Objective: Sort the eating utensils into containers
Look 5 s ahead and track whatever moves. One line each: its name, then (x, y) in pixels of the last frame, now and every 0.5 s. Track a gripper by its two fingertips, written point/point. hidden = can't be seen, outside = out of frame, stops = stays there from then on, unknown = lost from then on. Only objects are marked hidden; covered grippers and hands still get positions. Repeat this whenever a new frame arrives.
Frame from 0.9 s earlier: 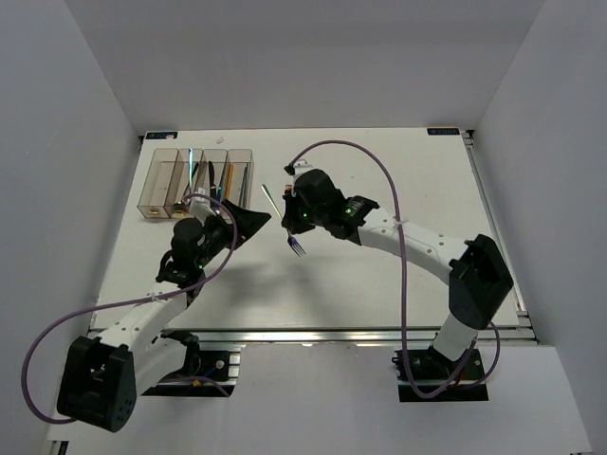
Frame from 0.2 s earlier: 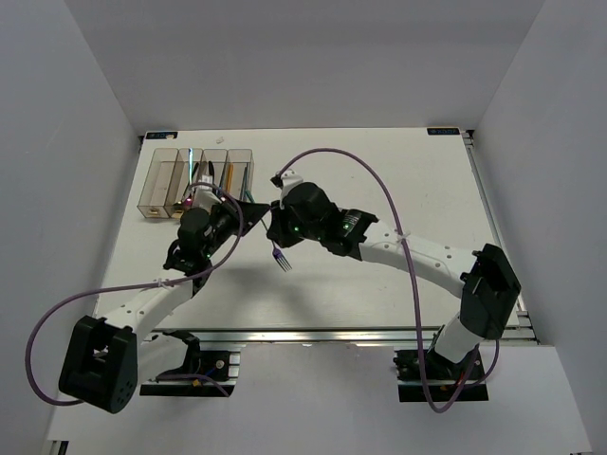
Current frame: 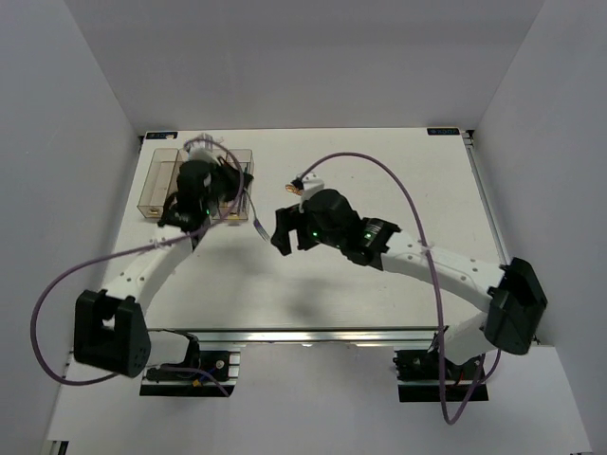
iridescent fork: (253, 210) hidden hidden hidden (156, 185) (156, 185) (156, 185) (156, 185) (156, 185) (156, 185) hidden
gold fork: (314, 200) (314, 200) (314, 200) (314, 200) (314, 200) (313, 202) (313, 209) (297, 225) (282, 236) (262, 210) (197, 173)
robot's left gripper: (249, 175)/(249, 175) (143, 139)/(143, 139) (153, 153)/(154, 153) (133, 149)/(163, 148) (137, 172)/(162, 153) (163, 212)/(186, 196) (169, 210)/(192, 195) (248, 208)/(263, 200) (263, 206)/(273, 198) (271, 189)/(271, 189) (197, 131)/(197, 131)
robot's right gripper: (273, 238)/(298, 226) (319, 248)/(344, 237) (322, 255)/(346, 243) (319, 258)/(343, 246) (303, 214)/(323, 200) (308, 202)/(314, 196) (317, 209)/(317, 209) (303, 223)/(303, 223) (278, 230)/(278, 230) (263, 230)/(287, 221) (321, 230)/(346, 224)

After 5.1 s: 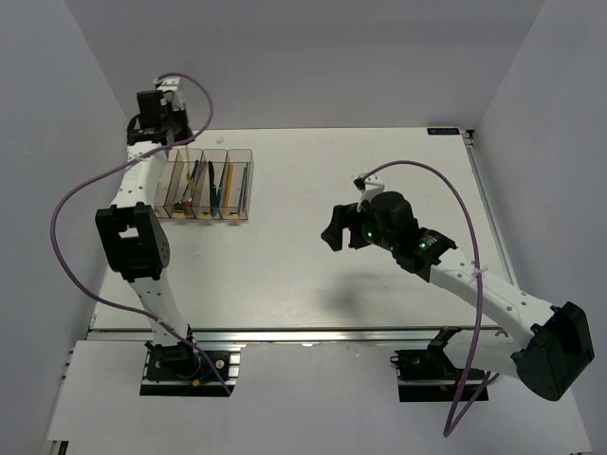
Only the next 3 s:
gold fork: (189, 169) (148, 181) (156, 181) (164, 183) stops
robot's left gripper: (189, 134)/(189, 134) (152, 144)/(152, 144) (151, 144)/(156, 144) (142, 150)/(166, 150) (118, 138)/(148, 123) (155, 230)/(186, 217) (152, 243)/(182, 225)
robot's right gripper: (323, 234)/(348, 226) (325, 251)/(347, 241) (325, 253)/(347, 243) (324, 252)/(347, 242) (347, 235)/(375, 228) (379, 226)/(412, 223) (377, 242)/(408, 240)

